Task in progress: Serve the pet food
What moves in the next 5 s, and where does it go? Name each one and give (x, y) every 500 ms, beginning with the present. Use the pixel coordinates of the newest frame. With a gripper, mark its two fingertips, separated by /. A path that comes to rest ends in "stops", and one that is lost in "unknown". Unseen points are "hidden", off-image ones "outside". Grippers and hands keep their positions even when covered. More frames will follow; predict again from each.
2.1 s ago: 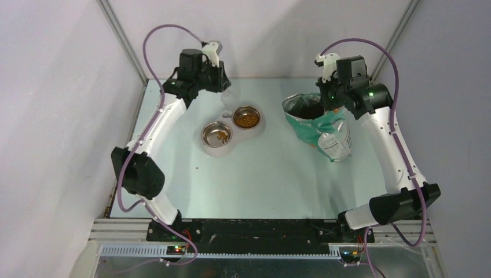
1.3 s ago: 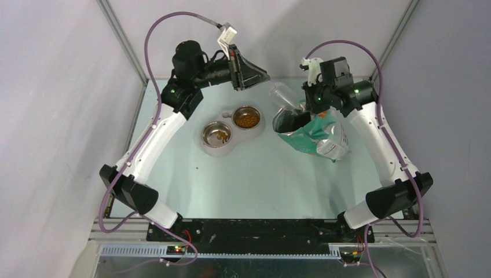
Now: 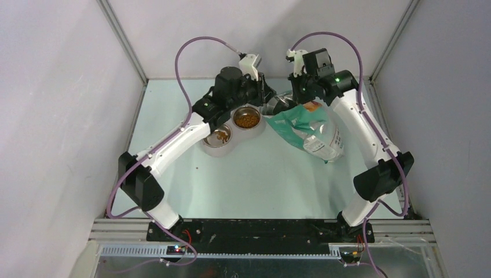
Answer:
robot's left gripper: (271, 91)/(274, 92) (272, 94)/(276, 94) (270, 99)/(273, 99) (271, 98)/(273, 99) (266, 87)/(269, 88) (266, 79)/(269, 79) (272, 92)/(275, 92) (274, 102)/(278, 102) (278, 104)/(281, 103) (280, 105)/(282, 103) (271, 99)/(273, 96)
robot's right gripper: (294, 99)/(294, 99) (294, 100)/(294, 100) (296, 100)/(296, 100) (300, 100)/(300, 100) (304, 98)/(304, 98) (305, 96)/(305, 96) (295, 99)/(295, 99) (288, 104)/(288, 104) (286, 107)/(286, 107) (289, 106)/(289, 106) (293, 105)/(293, 105)

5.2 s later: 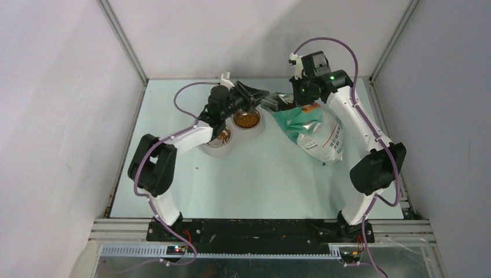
clear plastic scoop: (277, 100) (278, 98) (281, 96) (281, 94) (277, 90) (269, 87) (249, 88) (229, 90) (211, 97) (193, 106) (193, 117)
robot's left gripper: (267, 95)/(268, 92) (256, 86)/(256, 83) (263, 87)/(263, 84) (265, 85)/(264, 82) (260, 80)/(259, 77) (250, 76)/(249, 73) (228, 79)/(227, 77) (208, 81)/(207, 78) (189, 90)/(188, 88) (172, 101)/(170, 99) (173, 111)/(173, 109)
robot's right gripper: (295, 104)/(295, 104) (301, 100)/(301, 100) (306, 99)/(306, 99) (309, 97)/(309, 97) (312, 97)/(312, 97) stops

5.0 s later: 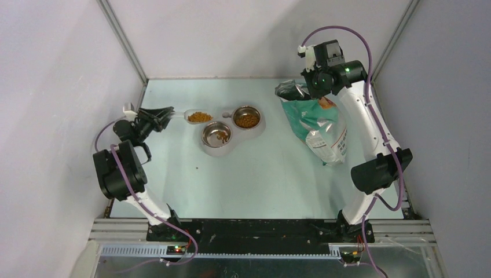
clear plastic scoop: (193, 116) (193, 129) (199, 131) (200, 126) (200, 122) (206, 123) (209, 123) (206, 123) (203, 122) (210, 125) (223, 160)
green pet food bag: (315, 122) (315, 122) (315, 123) (319, 121) (322, 121) stops
robot's left gripper: (173, 110)/(172, 108) (175, 120)/(175, 118) (181, 117)/(183, 116) (190, 108)/(193, 108) (199, 106)/(202, 106) (204, 105)/(207, 105) (206, 104)/(209, 104) (204, 106)/(207, 105) (201, 106)/(204, 106) (206, 109)/(209, 109) (212, 143)/(213, 141)
robot's right gripper: (312, 95)/(312, 95) (314, 94)/(314, 94) (315, 95)/(315, 95) (322, 94)/(322, 94) (327, 93)/(327, 93) (326, 93)/(326, 93) (326, 94)/(326, 94) (327, 94)/(327, 94) (328, 94)/(328, 94) (329, 94)/(329, 94) (332, 93)/(332, 93)

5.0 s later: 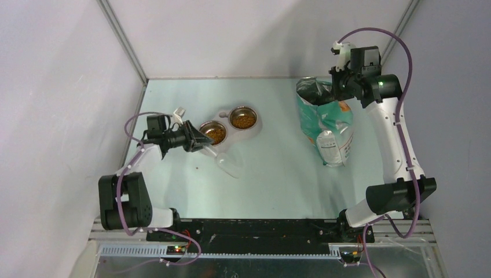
green pet food bag: (325, 121) (326, 121) (325, 122) (321, 124) (306, 137) (293, 137) (291, 132) (290, 128) (290, 125) stops
robot's left gripper: (212, 143)/(213, 141) (205, 154)/(207, 151) (196, 162)/(203, 153) (186, 154)/(195, 146) (199, 119)/(209, 119) (252, 108)/(257, 125) (277, 115)/(280, 134) (285, 103)/(287, 108) (272, 95)/(272, 95) (274, 127)/(274, 127) (282, 124)/(282, 124)
robot's right gripper: (332, 93)/(332, 93) (334, 94)/(334, 94) (335, 94)/(335, 94) (329, 96)/(329, 96) (301, 114)/(301, 114) (294, 101)/(294, 101) (290, 96)/(290, 96) (291, 87)/(291, 87) (300, 81)/(300, 81) (299, 78)/(299, 78) (327, 85)/(338, 75)

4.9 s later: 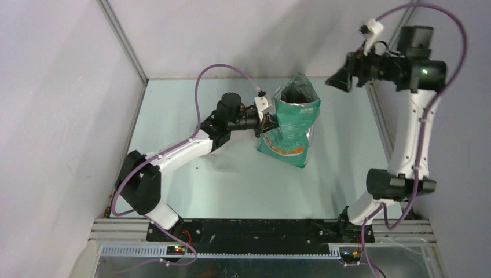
robot's left gripper: (282, 125)/(282, 125) (281, 122)/(281, 122) (278, 122)/(278, 122) (253, 92)/(260, 109) (268, 85)/(272, 103) (274, 97)/(274, 98) (263, 102)/(263, 102) (262, 97)/(262, 97) (266, 86)/(269, 104) (276, 103)/(277, 105) (274, 103)/(274, 103)
robot's right gripper: (324, 82)/(334, 73) (315, 120)/(321, 106) (312, 106)/(314, 101) (320, 108)/(320, 108) (322, 108)/(322, 108) (326, 111)/(326, 111) (327, 109)/(327, 109) (311, 116)/(313, 108) (310, 110)/(311, 106) (315, 108)/(315, 108) (307, 109)/(308, 102)

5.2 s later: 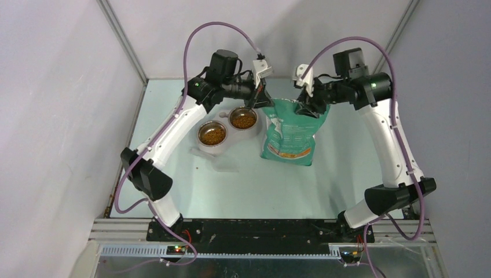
robot's left gripper: (274, 103)/(274, 103) (271, 104)/(271, 104) (275, 91)/(278, 104) (274, 108)/(274, 108) (275, 106)/(275, 106) (275, 105)/(275, 105) (274, 104)/(274, 104) (281, 94)/(283, 100) (285, 102)/(285, 102) (277, 104)/(277, 104) (273, 103)/(273, 103)
robot's right gripper: (295, 112)/(297, 102) (289, 106)/(289, 106) (289, 106)/(289, 106) (286, 106)/(287, 103) (281, 103)/(282, 97) (284, 100)/(284, 100) (291, 103)/(291, 103) (293, 101)/(293, 101) (292, 102)/(293, 98) (296, 104)/(297, 103) (309, 104)/(309, 104)

